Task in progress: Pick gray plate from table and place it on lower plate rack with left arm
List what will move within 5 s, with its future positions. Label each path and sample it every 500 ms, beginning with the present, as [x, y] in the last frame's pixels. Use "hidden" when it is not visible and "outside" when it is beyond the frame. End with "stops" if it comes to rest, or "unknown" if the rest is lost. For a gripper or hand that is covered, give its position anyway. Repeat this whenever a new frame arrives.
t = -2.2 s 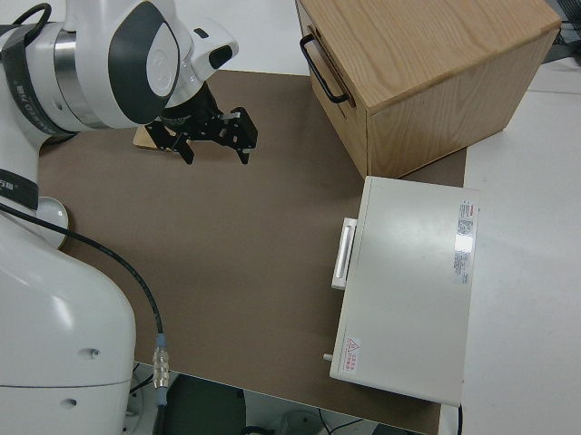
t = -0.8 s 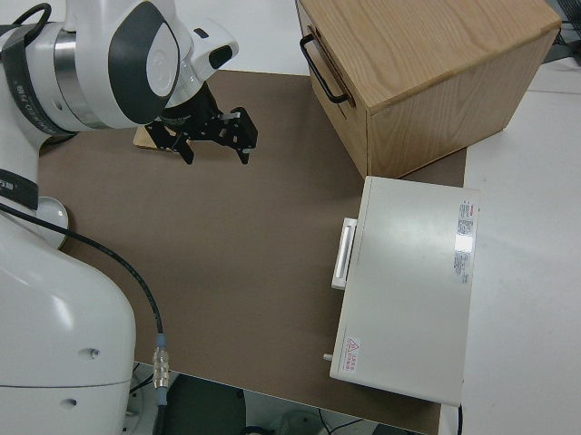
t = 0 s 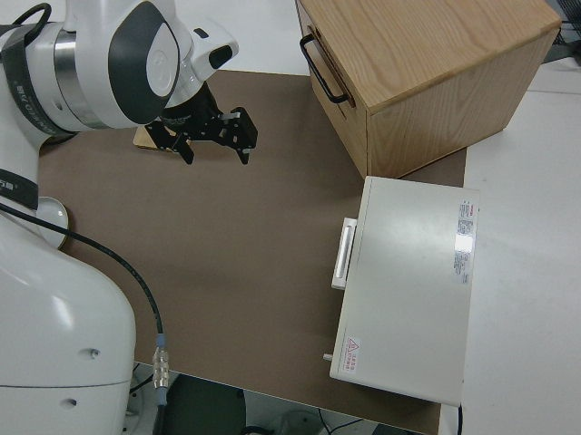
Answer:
gray plate: [36, 226] [36, 226] [36, 226] [36, 226] [36, 226] [36, 226] [35, 225] [32, 218] [26, 202] hidden hidden

